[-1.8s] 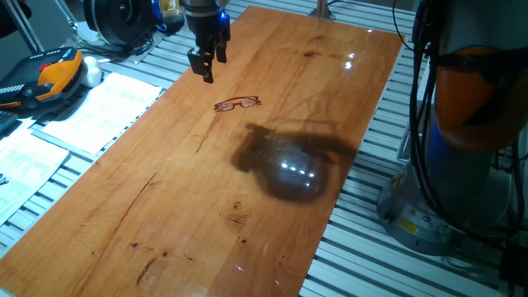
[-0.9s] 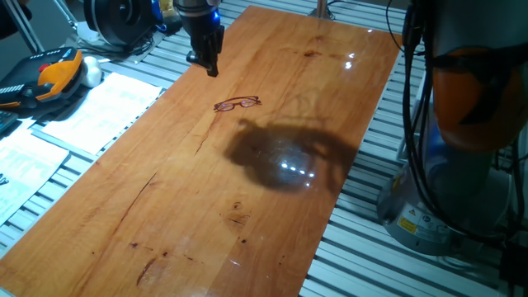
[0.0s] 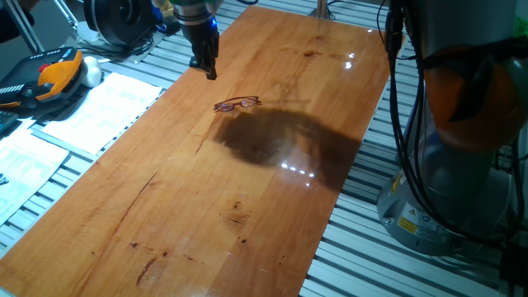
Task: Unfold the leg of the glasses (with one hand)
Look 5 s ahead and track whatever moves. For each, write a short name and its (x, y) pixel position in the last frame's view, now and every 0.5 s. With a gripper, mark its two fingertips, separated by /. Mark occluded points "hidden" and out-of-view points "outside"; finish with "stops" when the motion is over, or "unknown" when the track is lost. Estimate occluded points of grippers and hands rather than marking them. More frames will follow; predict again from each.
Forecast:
gripper: (211, 76)/(211, 76) (216, 80)/(216, 80) (221, 84)/(221, 84) (224, 86)/(224, 86) (226, 91)/(226, 91) (229, 92)/(229, 92) stops

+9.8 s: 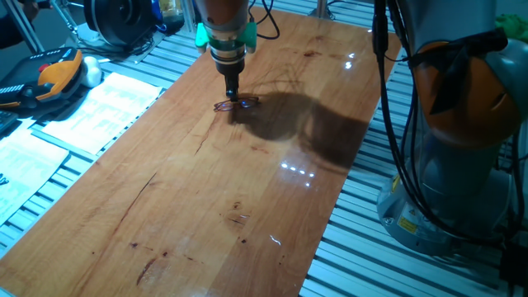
red-framed glasses: (237, 104) (237, 104) (237, 102) (241, 97) (245, 92) (249, 87) (256, 85) (261, 87) (261, 91) (258, 99) (258, 107)
gripper: (233, 99)/(233, 97) (233, 99)/(233, 98) (233, 95)/(233, 95) (234, 87)/(235, 87) (237, 82)/(237, 81) (238, 74)/(238, 74) (240, 71)/(240, 71) (241, 70)/(241, 69) (238, 72)/(239, 71) (234, 81)/(234, 80) (231, 90)/(232, 89)

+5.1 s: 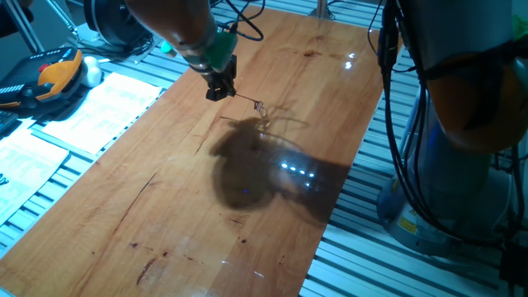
red-framed glasses: (257, 108) (256, 111) (257, 122) stops
gripper: (231, 91)/(231, 90) (229, 93)/(230, 93) (228, 97)/(230, 95) (225, 100)/(231, 92) (229, 86)/(235, 78) (235, 78)/(238, 75) (242, 74)/(242, 74) (247, 75)/(247, 75) (250, 76)/(250, 76) (256, 79)/(256, 79) (261, 88)/(261, 88)

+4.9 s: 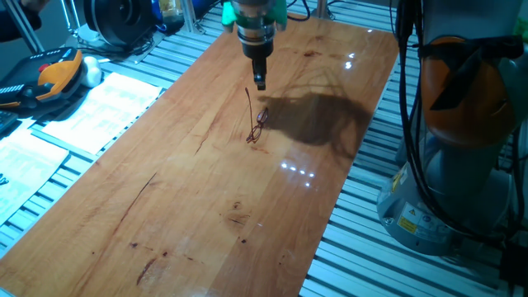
gripper: (260, 87)/(260, 87) (262, 93)/(262, 93) (266, 98)/(266, 98) (264, 106)/(264, 106) (259, 107)/(259, 107) (259, 107)/(259, 107) (258, 109)/(258, 109) (258, 109)/(258, 109) (256, 110)/(256, 110) stops

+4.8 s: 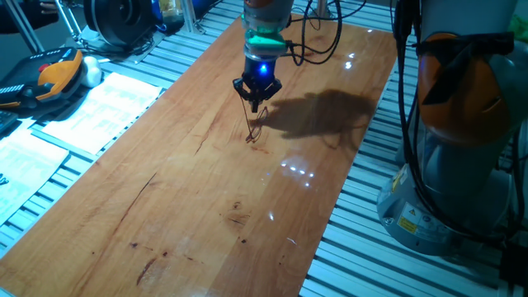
red-framed glasses: (255, 123) (256, 124) (257, 125) (257, 125) (257, 125) (257, 125) (257, 125) (255, 125) (252, 126) (249, 127) (240, 117)
gripper: (253, 110)/(253, 110) (254, 101)/(254, 101) (258, 104)/(258, 104) (256, 108)/(260, 110) (251, 105)/(264, 112) (252, 107)/(266, 116) (252, 113)/(265, 120) (255, 114)/(264, 119) (259, 115)/(262, 116) (259, 114)/(259, 115) (247, 101)/(247, 101)

